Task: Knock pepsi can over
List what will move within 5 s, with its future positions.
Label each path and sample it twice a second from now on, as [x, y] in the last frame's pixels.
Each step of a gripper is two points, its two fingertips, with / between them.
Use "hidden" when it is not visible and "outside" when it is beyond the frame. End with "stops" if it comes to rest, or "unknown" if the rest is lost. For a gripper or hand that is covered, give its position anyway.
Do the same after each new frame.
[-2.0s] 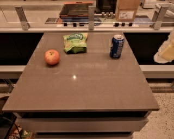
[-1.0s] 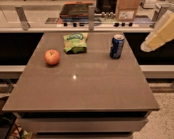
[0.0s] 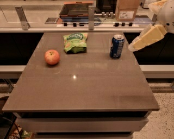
white gripper with yellow fingers: [130, 48]/[150, 6] [126, 48]/[146, 12] [124, 47]/[143, 16] [124, 48]/[141, 22] [122, 49]/[139, 25] [121, 49]/[137, 26] [118, 48]/[133, 28] [116, 50]/[131, 31] [114, 52]/[128, 34] [113, 52]/[126, 35] [111, 51]/[123, 35]

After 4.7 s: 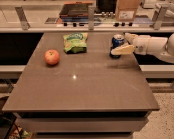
blue pepsi can: [117, 47] [117, 47] [116, 47] [116, 47] [115, 47] [115, 46] [118, 46] [121, 46] [124, 45] [125, 43] [126, 42]
white gripper with yellow fingers: [112, 52]/[126, 35] [111, 51]/[122, 35] [110, 46]/[117, 38] [110, 46]/[117, 38] [109, 46]/[116, 38] [109, 45]/[116, 38] [112, 45]/[119, 38] [115, 45]/[122, 37] [117, 45]/[124, 37] [117, 43]/[123, 36] [118, 43]/[123, 35]

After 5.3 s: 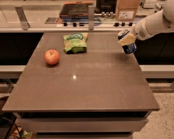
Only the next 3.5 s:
blue pepsi can: [127, 42] [128, 44] [126, 46] [124, 48] [122, 49] [120, 51] [119, 51] [118, 51]
white gripper with yellow fingers: [119, 43]/[123, 36] [119, 46]/[123, 38] [118, 49]/[121, 40] [115, 51]/[119, 42] [113, 53]/[117, 44] [110, 55]/[114, 46] stops

